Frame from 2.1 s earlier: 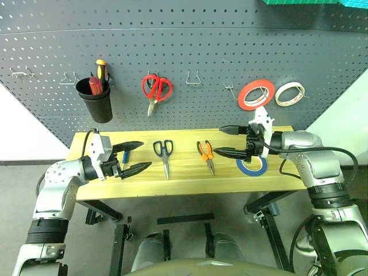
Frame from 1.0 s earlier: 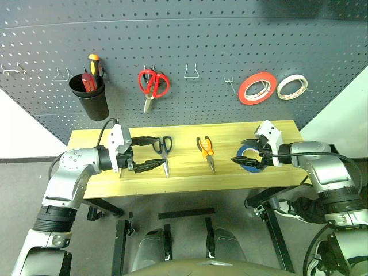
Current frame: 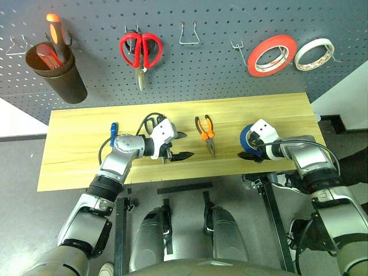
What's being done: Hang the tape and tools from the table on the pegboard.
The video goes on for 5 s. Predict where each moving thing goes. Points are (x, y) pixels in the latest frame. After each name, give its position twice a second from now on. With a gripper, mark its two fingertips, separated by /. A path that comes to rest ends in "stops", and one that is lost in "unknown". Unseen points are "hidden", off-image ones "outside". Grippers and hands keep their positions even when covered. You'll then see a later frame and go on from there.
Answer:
blue tape roll: (255, 139) (253, 138) (252, 140) (258, 111) (247, 81) (232, 82) (217, 82) (214, 86) (218, 86) (223, 78) (229, 61)
orange-handled pliers: (206, 134) (208, 135) (208, 135) (206, 139) (201, 146) (200, 148) (198, 150) (199, 150) (200, 150) (203, 145) (204, 136)
blue-handled scissors: (158, 136) (159, 136) (160, 137) (160, 142) (157, 149) (156, 151) (155, 153) (155, 153) (157, 153) (158, 148) (156, 139)
blue-handled screwdriver: (113, 141) (114, 141) (115, 142) (116, 148) (115, 156) (114, 158) (113, 160) (114, 160) (116, 159) (116, 154) (111, 145)
left gripper: (187, 135)/(194, 154) (184, 135)/(191, 154) (179, 129)/(186, 150) (170, 119)/(176, 142) (164, 100)/(173, 124) (160, 92)/(170, 115) (156, 85)/(168, 107) (150, 101)/(162, 121) (144, 124)/(155, 141) (143, 139)/(154, 154) (148, 140)/(159, 155)
right gripper: (250, 141)/(237, 154) (248, 143)/(244, 151) (249, 149)/(244, 154) (251, 122)/(246, 129) (240, 94)/(233, 102) (225, 95)/(219, 101) (209, 97)/(205, 100) (217, 98)/(205, 110) (224, 117)/(210, 131) (217, 127)/(204, 137) (210, 123)/(198, 134)

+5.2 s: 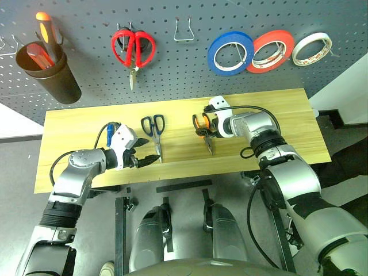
blue tape roll: (231, 53) (233, 53) (235, 54) (237, 55) (236, 58) (236, 60) (230, 69) (225, 80) (220, 87) stops
orange-handled pliers: (204, 132) (204, 133) (204, 134) (208, 136) (209, 137) (210, 139) (200, 105) (188, 63) (183, 28) (183, 32) (183, 35)
blue-handled scissors: (155, 135) (156, 135) (158, 135) (159, 135) (159, 136) (159, 137) (158, 142) (159, 148) (157, 153) stops
blue-handled screwdriver: (109, 142) (111, 141) (112, 141) (113, 141) (114, 142) (114, 143) (115, 147) (116, 153) (116, 158) stops
left gripper: (149, 141)/(160, 156) (148, 141)/(159, 156) (146, 141)/(158, 156) (143, 138)/(155, 153) (141, 137)/(153, 152) (139, 136)/(151, 151) (134, 120)/(147, 135) (127, 101)/(142, 117) (122, 87)/(138, 104) (120, 84)/(137, 100) (117, 81)/(136, 97)
right gripper: (207, 122)/(195, 132) (202, 125)/(194, 135) (198, 127)/(195, 138) (201, 130)/(199, 140) (203, 132)/(202, 142) (206, 134)/(205, 144) (198, 103)/(194, 111) (187, 64)/(180, 70) (182, 29)/(173, 32) (183, 34)/(174, 37) (183, 38)/(174, 41)

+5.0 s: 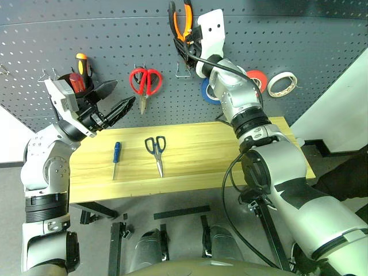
blue tape roll: (218, 89) (217, 89) (219, 88) (224, 89) (229, 85) (235, 77) (238, 70) (239, 66) (237, 65) (237, 66) (236, 72)
orange-handled pliers: (183, 35) (184, 49) (187, 64) (192, 65) (197, 60) (201, 50) (203, 41) (203, 36) (201, 35) (200, 36) (201, 43)
blue-handled scissors: (157, 154) (157, 154) (157, 154) (160, 154) (163, 151) (164, 146) (163, 142) (162, 140) (158, 133) (153, 124) (150, 108)
blue-handled screwdriver: (116, 159) (117, 159) (116, 159) (120, 158) (122, 154) (122, 149) (120, 145) (119, 143) (118, 144) (118, 145) (120, 147)
left gripper: (117, 81)/(136, 97) (117, 86)/(135, 101) (121, 96)/(138, 110) (131, 125)/(149, 132) (140, 142)/(159, 146) (152, 152)/(171, 155) (155, 150)/(172, 151) (159, 148)/(168, 148) (156, 143)/(160, 143) (149, 136)/(154, 138) (145, 124)/(152, 126)
right gripper: (183, 38)/(174, 41) (185, 52)/(175, 56) (219, 30)/(192, 39) (216, 97)/(209, 117) (217, 114)/(214, 134) (220, 121)/(218, 142) (221, 122)/(219, 142) (222, 122)/(219, 142) (223, 119)/(219, 139) (224, 109)/(219, 130) (223, 92)/(220, 115)

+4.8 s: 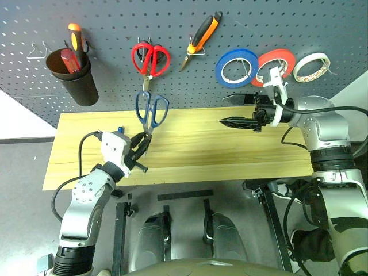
blue tape roll: (237, 68) (236, 78) (233, 79) (233, 79) (233, 77) (236, 74) (238, 71) (240, 67) (241, 64) stops
orange-handled pliers: (201, 39) (202, 50) (201, 52) (199, 53) (199, 51) (201, 47) (204, 43) (205, 37) (205, 33) stops
blue-handled scissors: (150, 119) (149, 92) (154, 86) (154, 84) (154, 82) (155, 78) (156, 74) (155, 69) (154, 67) stops
blue-handled screwdriver: (119, 145) (122, 150) (122, 151) (121, 151) (120, 150) (121, 148) (121, 145) (120, 143) (120, 142) (124, 139) (128, 136)
left gripper: (145, 133)/(151, 135) (144, 110)/(152, 113) (151, 103)/(157, 106) (146, 99)/(166, 103) (133, 109)/(162, 113) (119, 125)/(146, 128) (105, 142)/(129, 143) (109, 142)/(129, 142) (114, 141)/(127, 141) (122, 138)/(130, 139) (129, 135)/(133, 136)
right gripper: (223, 99)/(219, 121) (224, 83)/(221, 105) (229, 83)/(224, 105) (229, 86)/(223, 109) (222, 95)/(217, 118) (212, 106)/(209, 128) (203, 118)/(200, 139) (201, 121)/(199, 142) (202, 121)/(201, 142) (205, 108)/(203, 131) (207, 94)/(205, 120)

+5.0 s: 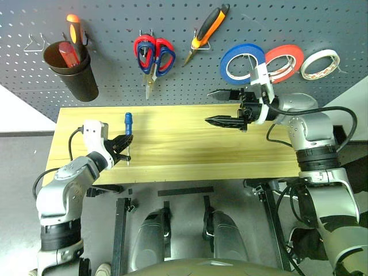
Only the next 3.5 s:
blue tape roll: (243, 64) (240, 77) (236, 85) (235, 86) (232, 86) (228, 85) (225, 85) (225, 87)
orange-handled pliers: (206, 33) (208, 49) (205, 59) (203, 61) (201, 60) (196, 60) (194, 62) (194, 63)
blue-handled scissors: (154, 66) (162, 77) (161, 83) (160, 85) (157, 85) (153, 86) (152, 88) (152, 89)
blue-handled screwdriver: (128, 136) (119, 76) (91, 34) (71, 24) (64, 32) (78, 74) (81, 79) (83, 80)
left gripper: (129, 135)/(133, 136) (121, 80)/(128, 83) (89, 31)/(98, 34) (68, 17)/(76, 20) (61, 20)/(72, 24) (62, 14)/(91, 26) (96, 62)/(117, 80) (135, 122)/(145, 143)
right gripper: (207, 94)/(205, 120) (216, 73)/(212, 98) (216, 51)/(212, 81) (214, 47)/(210, 78) (214, 51)/(210, 82) (217, 52)/(212, 83) (220, 75)/(215, 102) (214, 115)/(211, 136)

